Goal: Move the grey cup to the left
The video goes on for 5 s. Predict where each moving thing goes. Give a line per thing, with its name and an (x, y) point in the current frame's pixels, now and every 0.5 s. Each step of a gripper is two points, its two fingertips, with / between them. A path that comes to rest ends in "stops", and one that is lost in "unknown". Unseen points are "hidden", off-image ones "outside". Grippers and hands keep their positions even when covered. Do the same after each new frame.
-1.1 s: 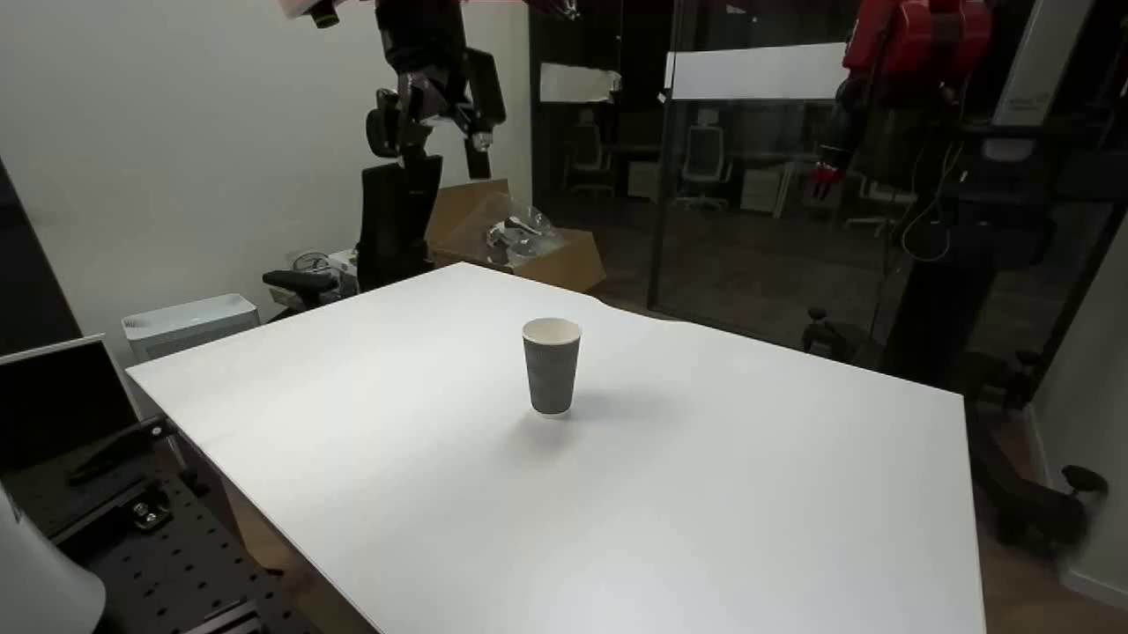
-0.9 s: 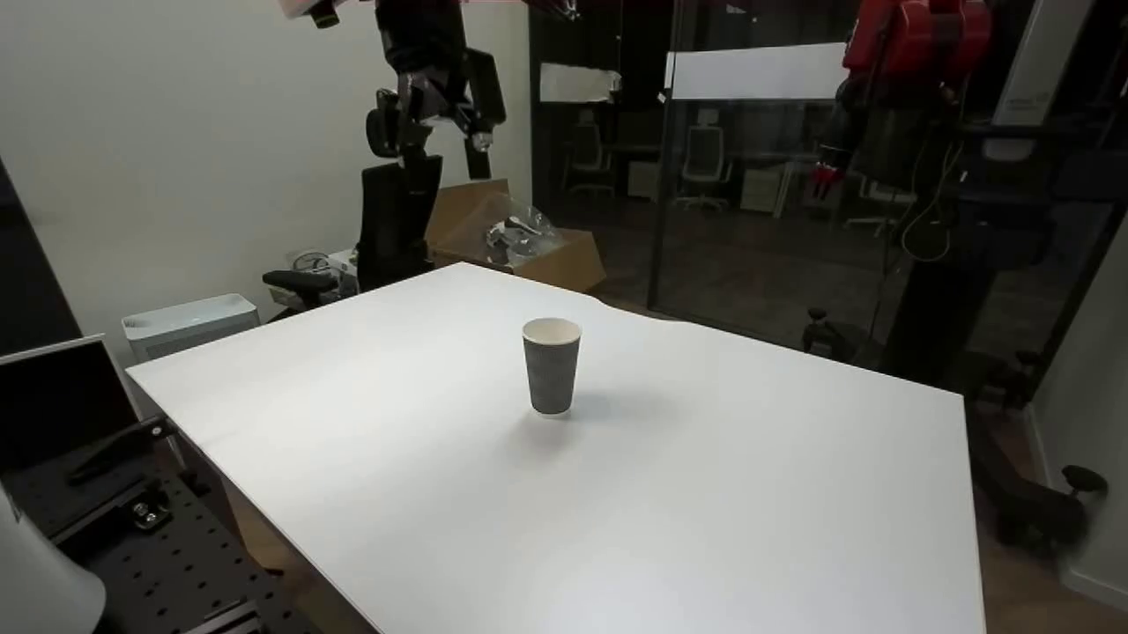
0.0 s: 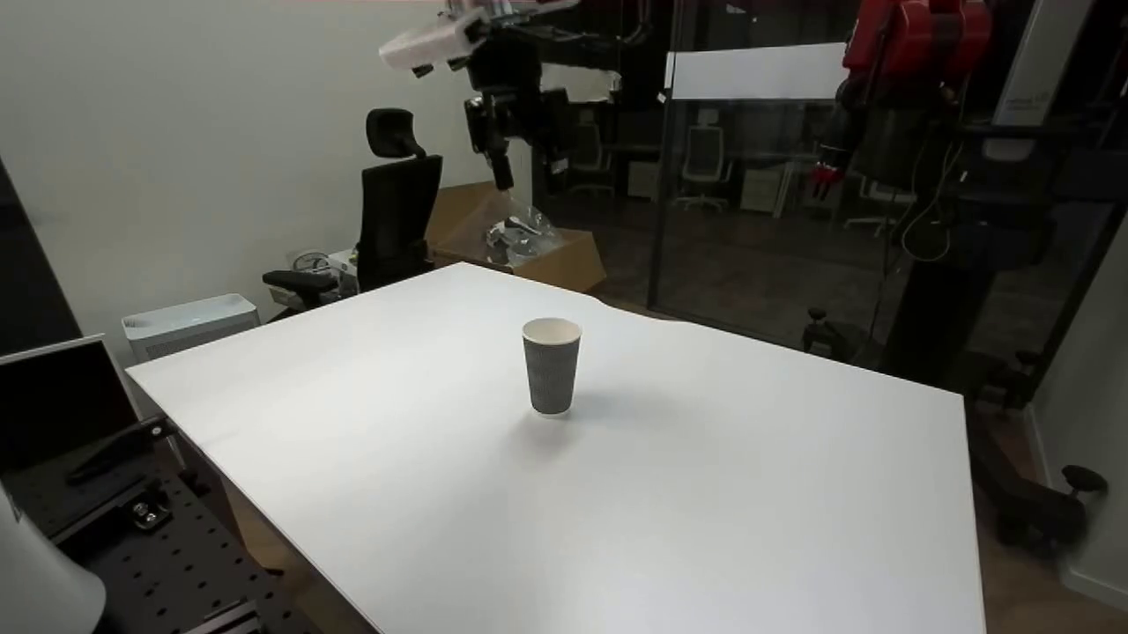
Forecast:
grey paper cup: (552, 366) (552, 366) (552, 366) (552, 366) (552, 366) (552, 366) (557, 368) (565, 366) (566, 360) (561, 346) (552, 332)
gripper: (558, 194)/(510, 188) (561, 251)/(518, 233) (562, 264)/(518, 248) (542, 304)/(499, 287) (542, 326)/(498, 308) (549, 339)/(503, 320) (553, 348)/(524, 337) (548, 344)/(543, 343) (547, 337)/(545, 336) (542, 320)/(540, 320) (535, 300)/(533, 299)

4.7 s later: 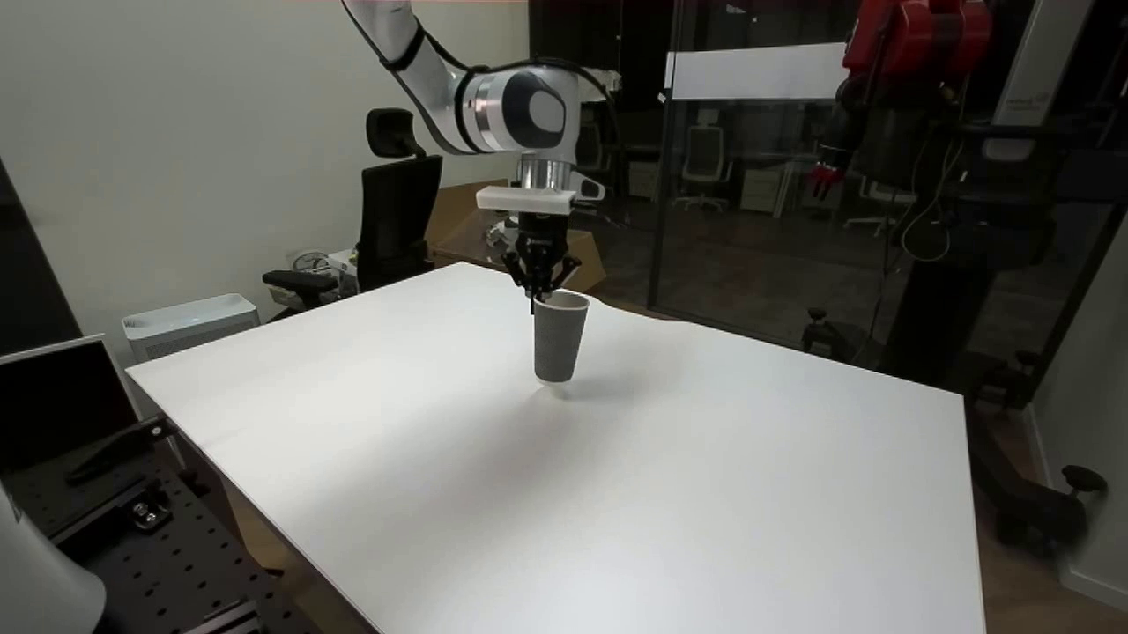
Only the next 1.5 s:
gripper: (539, 313)/(537, 313) (526, 287)/(516, 285) (536, 300)/(494, 288) (541, 294)/(486, 276)

